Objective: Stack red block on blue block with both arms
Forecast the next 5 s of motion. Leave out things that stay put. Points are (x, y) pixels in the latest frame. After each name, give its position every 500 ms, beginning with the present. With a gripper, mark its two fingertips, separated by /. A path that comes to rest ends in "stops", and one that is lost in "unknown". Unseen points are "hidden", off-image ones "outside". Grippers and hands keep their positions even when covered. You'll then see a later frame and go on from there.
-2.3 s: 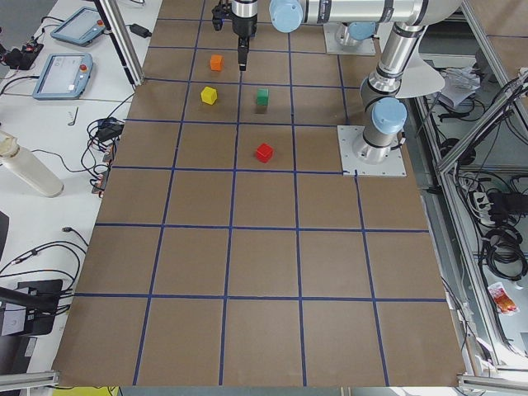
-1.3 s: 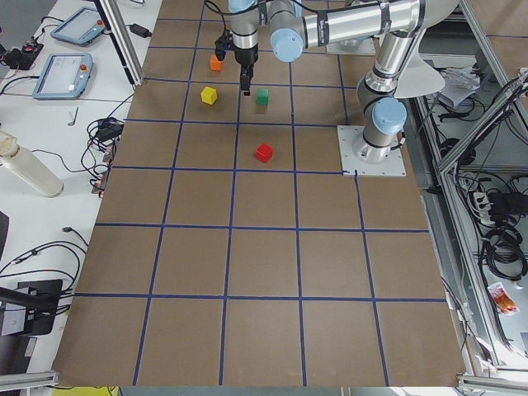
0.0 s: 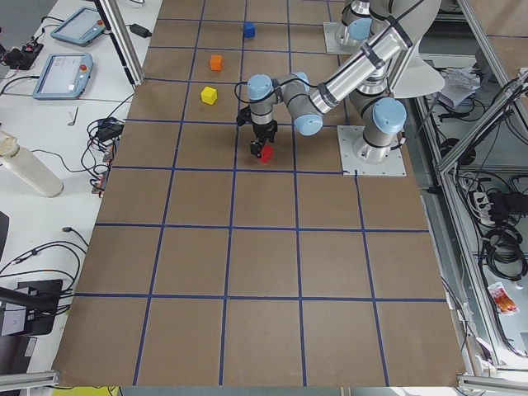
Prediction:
red block: (264, 153) (263, 154) (256, 128) (249, 100) (242, 72) (246, 69) stops
robot's left gripper: (261, 157)/(272, 143) (259, 159)/(269, 148) (252, 153)/(258, 144) (238, 114)/(241, 105) (241, 77)/(242, 69) (248, 68)/(248, 60) (249, 74)/(250, 66) (247, 71)/(248, 58) (231, 66)/(231, 52) (226, 65)/(227, 49) (228, 70)/(228, 52)
robot's right gripper: outside outside outside outside outside outside outside outside outside (250, 8)/outside (257, 24)/(255, 12)

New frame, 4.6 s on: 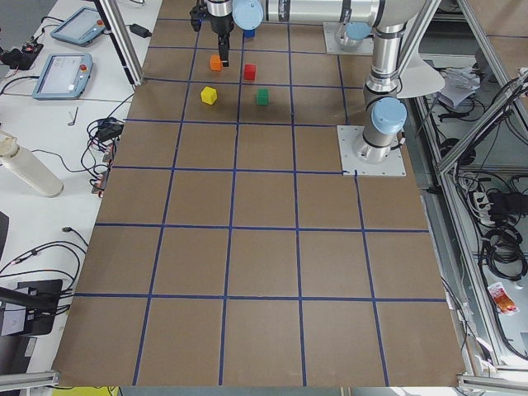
blue block: (249, 30) (249, 30) (249, 30) (249, 30) (248, 31) (245, 37) (242, 43) (242, 49) (246, 56) (248, 59) (249, 61)
robot's left gripper: (226, 66)/(227, 50) (228, 70)/(229, 53) (231, 72)/(232, 55) (233, 73)/(234, 55) stops
robot's right gripper: (250, 11)/(249, 0) (257, 24)/(255, 13) (256, 26)/(251, 16) (254, 30)/(247, 21) (249, 32)/(246, 27) (242, 32)/(241, 26) (238, 44)/(238, 38) (242, 51)/(243, 44) (246, 59)/(248, 52) (248, 63)/(249, 56) (248, 64)/(250, 57)

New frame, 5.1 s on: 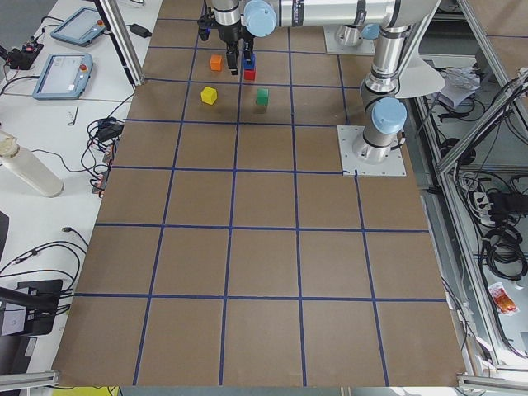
robot's left gripper: (235, 75)/(236, 57) (235, 75)/(236, 58) (235, 75)/(236, 58) (235, 75)/(236, 58) (235, 75)/(236, 58) (235, 75)/(236, 58) (235, 76)/(236, 59) (238, 73)/(239, 57) (241, 66)/(242, 50) stops
robot's right gripper: (249, 64)/(250, 57) (249, 65)/(251, 58) (249, 65)/(250, 58) (249, 65)/(250, 58) (249, 65)/(250, 56) (245, 45)/(247, 33) (249, 12)/outside outside outside outside outside

